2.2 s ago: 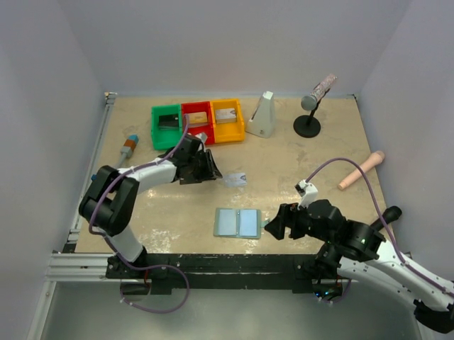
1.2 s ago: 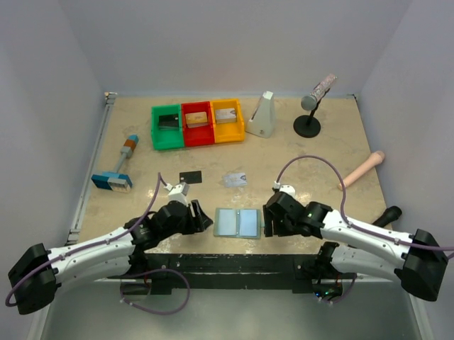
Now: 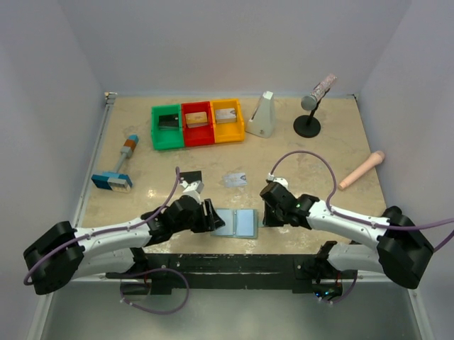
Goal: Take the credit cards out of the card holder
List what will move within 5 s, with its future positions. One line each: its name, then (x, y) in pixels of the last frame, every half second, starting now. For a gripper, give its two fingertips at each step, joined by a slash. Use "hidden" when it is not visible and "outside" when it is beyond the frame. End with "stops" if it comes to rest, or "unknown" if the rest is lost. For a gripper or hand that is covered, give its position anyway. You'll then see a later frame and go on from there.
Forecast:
robot's left gripper: (213, 223)/(224, 222) (215, 223)/(226, 222) (217, 224)/(228, 223) (224, 225)/(234, 224) (229, 222)/(239, 222) (244, 223)/(254, 224) (236, 212)/(245, 213) (209, 219)/(215, 219) (214, 221)/(216, 221) (215, 216)/(216, 216) (219, 215)/(220, 215)
robot's right gripper: (265, 222)/(265, 222) (266, 224)/(266, 224) (264, 225)/(265, 225) (263, 225)/(263, 225) (263, 225)/(263, 225) (261, 225)/(269, 226) (264, 224)/(270, 224) (236, 223)/(237, 223) (238, 229)/(240, 229) (241, 225)/(247, 224) (229, 222)/(236, 221)

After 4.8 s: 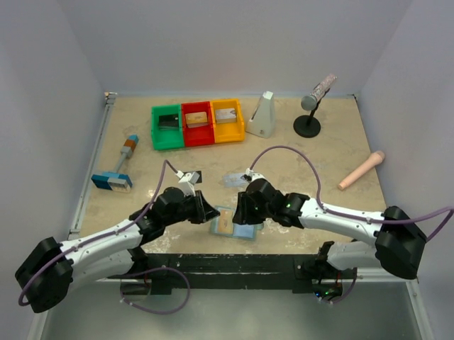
robot's left gripper: (218, 212)/(219, 212) (220, 216)/(220, 216) (218, 219)/(218, 219) (219, 219)/(219, 219) stops
robot's right gripper: (233, 220)/(240, 220) (228, 224)/(234, 225) (225, 223)/(231, 224) (227, 225)/(233, 226) (229, 226)/(235, 227) (228, 225)/(234, 226) (228, 223)/(234, 224) (228, 222)/(234, 223) stops

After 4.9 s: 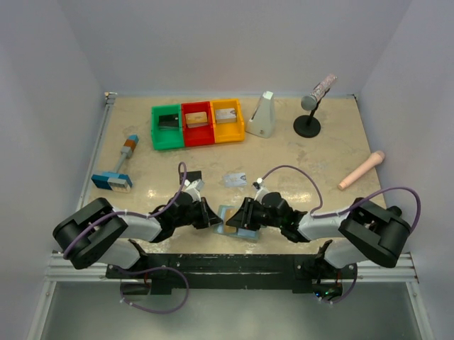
gold credit card: (231, 220) (232, 220) (233, 220) (235, 220) (238, 219) (245, 213) (242, 216) (235, 221) (233, 219) (234, 220) (236, 231)
robot's left gripper: (222, 220)/(222, 220) (222, 221)/(222, 221) (221, 221)/(221, 221) (221, 221)/(221, 221) (219, 222)/(219, 222) (219, 216)/(221, 216) (219, 210)/(223, 211) (223, 217)/(227, 219) (229, 223)/(231, 225) (230, 224)/(230, 224) (229, 234)/(229, 234)
robot's right gripper: (226, 223)/(230, 224) (228, 223)/(231, 223) (231, 223)/(233, 223) (233, 223)/(234, 223) (239, 223)/(239, 223) (247, 220)/(247, 220) (246, 220)/(246, 220) (238, 225)/(238, 225) (235, 224)/(235, 224) (235, 224)/(236, 224) (246, 220)/(253, 212)

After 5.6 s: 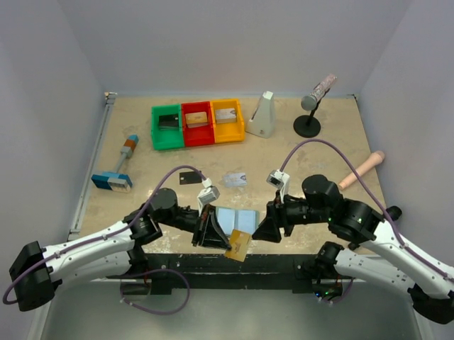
gold credit card: (238, 245) (238, 247) (239, 248) (241, 242) (242, 227) (238, 223) (238, 237) (237, 242) (234, 243) (233, 234) (218, 199)
robot's left gripper: (231, 247)/(231, 247) (231, 250)/(231, 250) (232, 249)/(232, 249) (229, 229)/(231, 237) (215, 213)/(221, 222) (215, 206)/(221, 215) (225, 211)/(227, 224) (230, 222)/(229, 235) (233, 226)/(232, 234) (233, 231)/(233, 231) (210, 192)/(210, 192)
robot's right gripper: (253, 236)/(259, 226) (247, 236)/(251, 228) (241, 237)/(242, 234) (244, 237)/(244, 237) (251, 216)/(251, 216) (244, 212)/(244, 212) (242, 231)/(242, 231) (237, 233)/(237, 233) (234, 233)/(234, 233) (234, 236)/(236, 230) (246, 219)/(251, 210)

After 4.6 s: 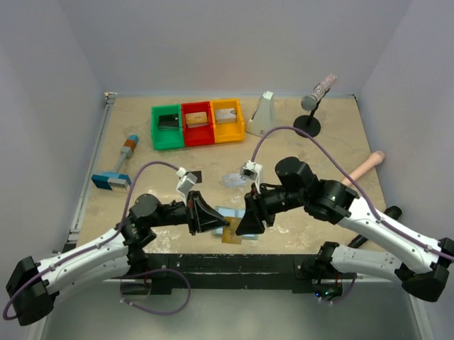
gold credit card: (233, 230) (217, 196) (217, 190) (217, 192) (218, 192) (229, 206) (235, 224) (235, 224) (232, 215) (238, 205) (250, 196)
robot's left gripper: (229, 221)/(229, 221) (208, 189)/(208, 189) (209, 186)/(209, 186) (209, 187)/(209, 187) (211, 187)/(211, 188) (211, 192)/(214, 199) (225, 208)/(225, 216) (227, 216)/(227, 216) (219, 205)/(219, 205) (217, 203)/(217, 203) (216, 198)/(216, 204)
robot's right gripper: (237, 232)/(241, 224) (240, 217)/(246, 209) (227, 209)/(234, 203) (224, 204)/(229, 201) (223, 200)/(224, 200) (239, 214)/(239, 214) (245, 230)/(245, 230) (244, 234)/(247, 227) (242, 224)/(248, 217) (240, 211)/(243, 208) (245, 207)/(245, 207)

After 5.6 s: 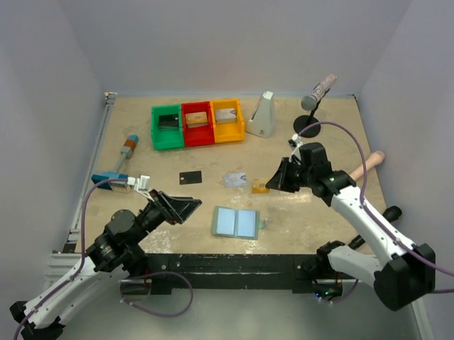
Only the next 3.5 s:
gold credit card: (263, 186) (269, 184) (270, 179) (270, 182) (271, 182) stops
robot's left gripper: (192, 198)/(200, 200) (190, 204)/(200, 206) (192, 205)/(203, 209) (195, 206)/(205, 211) (196, 206)/(206, 211) (196, 206)/(207, 211) (193, 208)/(205, 212) (175, 210)/(193, 208)
robot's right gripper: (267, 185)/(267, 185) (273, 180)/(273, 180) (275, 174)/(275, 174) (276, 178)/(276, 178) (276, 178)/(279, 179) (276, 177)/(283, 180) (280, 175)/(289, 178) (273, 202)/(282, 200)

